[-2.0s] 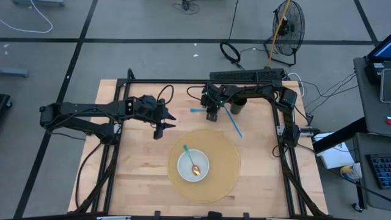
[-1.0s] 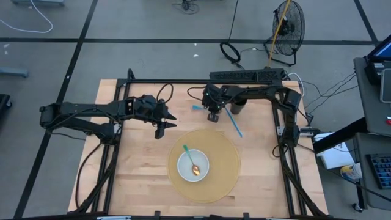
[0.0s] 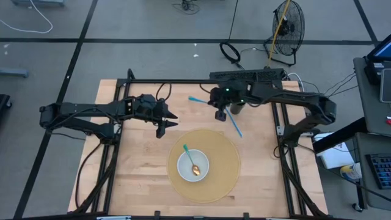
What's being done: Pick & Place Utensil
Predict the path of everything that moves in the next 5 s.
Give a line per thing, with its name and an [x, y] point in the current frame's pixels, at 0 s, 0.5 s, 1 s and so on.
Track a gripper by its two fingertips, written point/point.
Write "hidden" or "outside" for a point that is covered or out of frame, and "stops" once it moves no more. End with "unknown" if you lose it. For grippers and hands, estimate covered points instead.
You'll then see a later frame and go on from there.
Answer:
blue-handled fork: [205, 102] [207, 101] [206, 116] [216, 136] [217, 143] [216, 150] [210, 153] [208, 150] [207, 150] [207, 150] [204, 152]
robot's left gripper: [177, 118]/[178, 124] [178, 117]/[178, 123] [184, 120]/[184, 126] [187, 126]/[187, 132] [192, 133]/[191, 140] [203, 145]/[202, 151] [205, 145]/[204, 151] [205, 145]/[204, 152] [205, 143]/[205, 149] [205, 146]/[205, 147] [204, 149]/[204, 150]
robot's right gripper: [208, 103]/[208, 103] [211, 102]/[211, 102] [210, 117]/[210, 117] [218, 135]/[218, 135] [222, 148]/[222, 148] [213, 149]/[213, 149] [206, 151]/[206, 151] [206, 149]/[206, 149] stops

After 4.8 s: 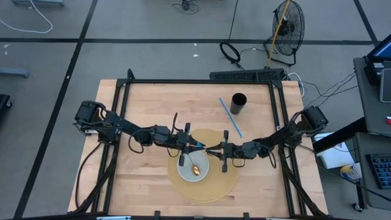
blue-handled fork: [206, 150] [199, 155] [194, 159] [189, 162] stops
robot's left gripper: [205, 147]/[205, 149] [199, 153]/[199, 154] [193, 160]/[192, 161] [193, 164]/[192, 165] [193, 162]/[191, 165] [193, 159]/[192, 161] [196, 149]/[195, 151] [181, 126]/[181, 129] [166, 122]/[166, 124] stops
robot's right gripper: [206, 150]/[206, 148] [208, 151]/[208, 145] [217, 149]/[217, 142] [219, 147]/[219, 141] [219, 147]/[219, 141] [219, 148]/[219, 141] [221, 142]/[221, 136] [235, 116]/[238, 111] [239, 96]/[243, 92] [243, 87]/[247, 84] [242, 91]/[245, 88]

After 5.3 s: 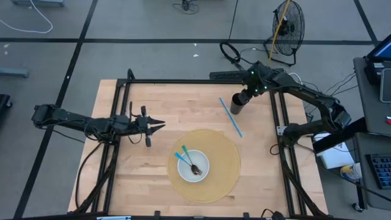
black cup: [238, 103] [238, 103] [238, 103] [238, 104] [238, 103] [237, 102] [234, 106] [224, 120] [218, 138] [220, 150] [220, 158]
robot's right gripper: [241, 94]/[244, 91] [243, 96]/[246, 94] [243, 97]/[246, 95] [243, 97]/[244, 96] [243, 95]/[243, 95] [245, 93]/[245, 93] [242, 96]/[242, 96] [231, 109]/[231, 109] [219, 129]/[219, 129] [223, 141]/[223, 141] [221, 148]/[221, 148]

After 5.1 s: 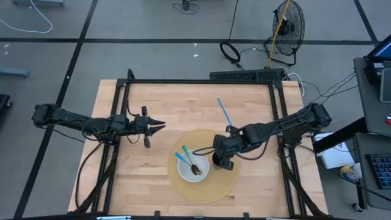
robot's right gripper: [221, 150]/[221, 150] [222, 153]/[222, 153] [222, 154]/[222, 153] [223, 151]/[223, 151] [222, 152]/[222, 152] [222, 154]/[222, 153] [222, 155]/[223, 152] [221, 153]/[222, 148] [223, 123]/[225, 119] [218, 99]/[220, 96] [215, 96]/[219, 92]

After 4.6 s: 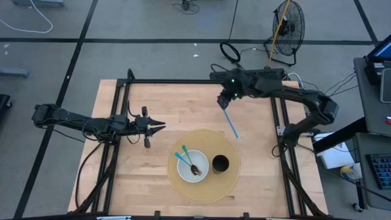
blue straw: [228, 117] [228, 117] [228, 117] [228, 117] [228, 117] [229, 117] [233, 117] [237, 116] [239, 116] [244, 109] [239, 101]
robot's right gripper: [217, 97]/[220, 94] [218, 95]/[222, 91] [217, 98]/[221, 95] [220, 101]/[224, 97] [220, 102]/[224, 98] [222, 104]/[226, 101] [226, 106]/[229, 104] [233, 108]/[233, 107] [234, 108]/[234, 107] [233, 99]/[233, 99] [230, 92]/[230, 92]

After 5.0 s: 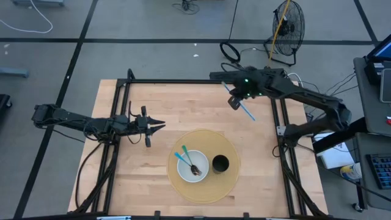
blue straw: [239, 101] [231, 110] [225, 122] [224, 143] [225, 156] [227, 155] [228, 155] [229, 156] [228, 154] [219, 152] [213, 152]
robot's right gripper: [230, 92]/[230, 92] [224, 98]/[224, 98] [220, 117]/[220, 117] [223, 145]/[223, 145] [227, 156]/[227, 156] [230, 151]/[230, 151] [233, 147]/[233, 147] [233, 149]/[232, 145] [236, 148]/[234, 138] [242, 133]/[241, 122] [237, 129]/[238, 119]

